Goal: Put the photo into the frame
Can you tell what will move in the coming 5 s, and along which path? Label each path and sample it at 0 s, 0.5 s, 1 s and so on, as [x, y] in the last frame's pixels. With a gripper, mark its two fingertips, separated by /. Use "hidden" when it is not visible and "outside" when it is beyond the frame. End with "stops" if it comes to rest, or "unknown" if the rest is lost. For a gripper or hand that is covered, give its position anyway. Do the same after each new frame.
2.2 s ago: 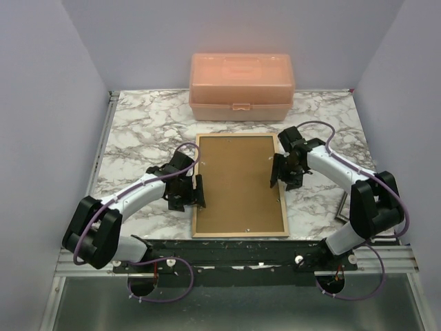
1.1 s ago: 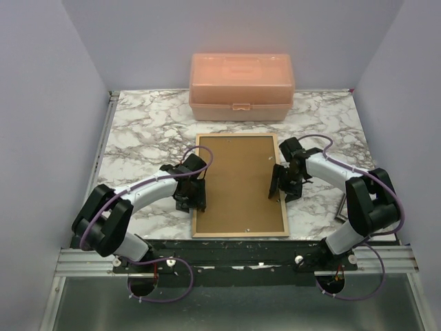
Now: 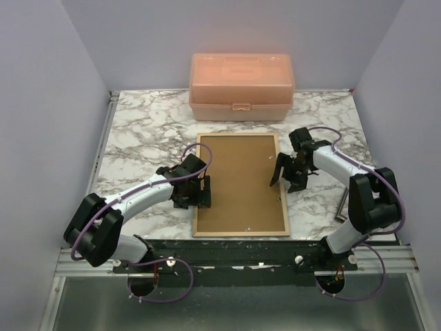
blue wooden picture frame: [240, 183] [239, 187] [239, 191] [239, 192] [239, 192] [239, 192] [239, 192] [238, 193] [234, 193] stops
robot's left gripper: [189, 207]/[209, 205] [195, 205]/[215, 203] [194, 212]/[213, 211] [190, 217]/[213, 216] [186, 208]/[208, 204] [189, 200]/[210, 197] [188, 202]/[209, 199] [188, 204]/[208, 201] [187, 204]/[208, 201] [182, 198]/[202, 195] [189, 199]/[209, 195]
robot's right gripper: [272, 184]/[289, 191] [269, 182]/[286, 189] [268, 196]/[285, 203] [271, 199]/[291, 207] [268, 169]/[287, 176] [267, 159]/[283, 164] [269, 162]/[281, 165] [269, 165]/[283, 169] [276, 169]/[277, 169] [266, 165]/[282, 170] [264, 168]/[279, 176]

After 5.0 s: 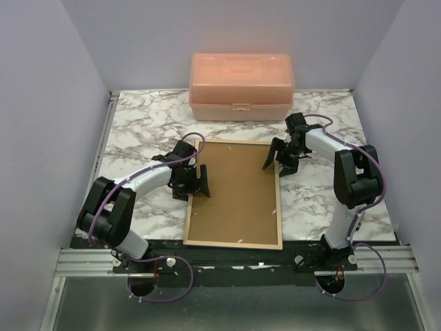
blue wooden picture frame: [234, 193] [243, 197] [243, 197] [243, 197] [243, 197] [242, 197] stops
robot's left gripper: [190, 199]/[209, 195] [197, 208]/[217, 204] [196, 184]/[216, 179] [195, 174]/[210, 170] [198, 174]/[202, 173] [195, 174]/[203, 173] [196, 177]/[209, 175] [197, 177]/[205, 176] [194, 178]/[199, 177] [193, 179]/[198, 178] [186, 191]/[206, 188]
robot's right gripper: [264, 168]/[279, 175] [269, 171]/[285, 178] [269, 175]/[285, 182] [269, 176]/[285, 183] [269, 176]/[285, 183] [269, 176]/[285, 183] [269, 176]/[284, 183] [269, 176]/[284, 183] [268, 176]/[283, 184] [267, 176]/[282, 184] [269, 183]/[287, 192]

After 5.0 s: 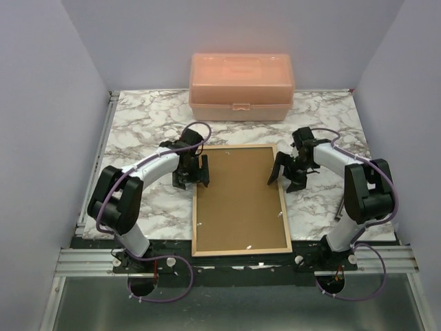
blue wooden picture frame: [239, 198] [236, 195] [235, 191] [236, 192] [236, 192] [234, 190] [231, 188] [229, 185] [231, 184] [232, 183] [231, 192]
robot's left gripper: [186, 188]/[206, 185] [193, 205]/[210, 201] [203, 227]/[221, 223] [212, 225]/[232, 220] [210, 198]/[228, 193] [200, 177]/[217, 171] [191, 174]/[207, 166] [167, 188]/[187, 177] [162, 197]/[184, 187] [172, 203]/[189, 194] [170, 222]/[187, 215]
robot's right gripper: [269, 183]/[287, 191] [259, 175]/[277, 182] [233, 152]/[251, 156] [245, 157]/[267, 160] [270, 189]/[292, 195] [276, 216]/[289, 221] [279, 206]/[280, 206] [287, 187]/[288, 187] [277, 177]/[299, 178] [272, 181]/[290, 188] [269, 192]/[287, 200]

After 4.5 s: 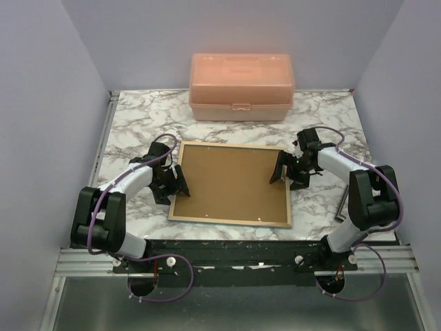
blue wooden picture frame: [232, 183] [231, 192] [230, 199] [230, 199] [230, 199] [230, 199] [230, 199] [235, 201] stops
robot's left gripper: [172, 203]/[189, 195] [169, 223]/[187, 217] [171, 207]/[193, 199] [166, 207]/[187, 199] [167, 209]/[188, 202] [168, 208]/[189, 202] [171, 204]/[191, 198] [178, 208]/[197, 204] [179, 212]/[199, 208] [178, 211]/[194, 208] [177, 210]/[190, 207]
robot's right gripper: [271, 182]/[289, 189] [269, 193]/[288, 201] [271, 181]/[292, 188] [279, 189]/[299, 193] [282, 190]/[291, 191] [287, 189]/[288, 189] [272, 184]/[290, 188] [275, 182]/[293, 189] stops

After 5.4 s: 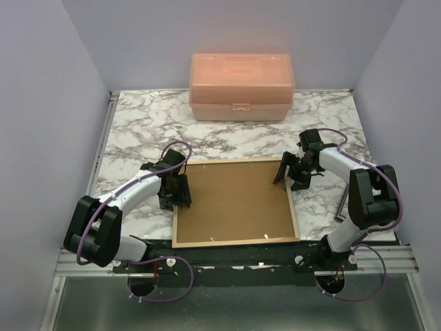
blue wooden picture frame: [233, 201] [232, 201] [233, 201] [233, 201] [231, 202] [227, 188] [224, 177] [224, 177] [226, 175] [234, 162] [230, 157]
robot's left gripper: [174, 209]/[188, 205] [173, 208]/[186, 205] [177, 207]/[178, 207] [171, 205]/[190, 200] [173, 209]/[193, 202] [170, 186]/[189, 179] [162, 176]/[183, 168] [172, 184]/[194, 180] [201, 190]/[222, 196] [213, 185]/[234, 199] [227, 182]/[242, 204]
robot's right gripper: [275, 182]/[290, 189] [274, 183]/[290, 190] [274, 183]/[290, 190] [272, 181]/[290, 190] [271, 184]/[289, 194] [265, 169]/[282, 180] [265, 168]/[283, 179] [275, 194]/[294, 202] [280, 208]/[283, 210] [284, 200]/[285, 200] [283, 192]/[284, 192]

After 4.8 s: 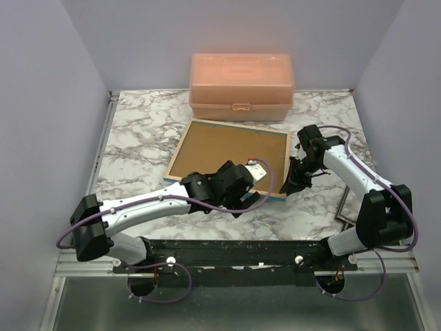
blue wooden picture frame: [231, 158] [228, 154] [224, 152] [211, 153] [194, 161] [190, 163] [190, 168] [187, 172] [187, 171] [186, 167] [188, 170]
robot's left gripper: [224, 183]/[241, 204] [225, 177]/[235, 196] [225, 175]/[227, 180] [221, 164]/[224, 169] [205, 157]/[209, 163] [202, 161]/[206, 167] [202, 163]/[206, 169] [203, 163]/[207, 169] [202, 164]/[206, 170] [194, 149]/[210, 169] [189, 135]/[216, 157]
robot's right gripper: [284, 192]/[285, 193] [282, 186]/[283, 187] [279, 183]/[280, 183] [270, 149]/[288, 156] [285, 131]/[306, 124] [276, 172]/[287, 143] [265, 165]/[270, 135] [255, 168]/[254, 142] [244, 164]/[242, 152] [244, 161]/[242, 152] [245, 151]/[245, 145]

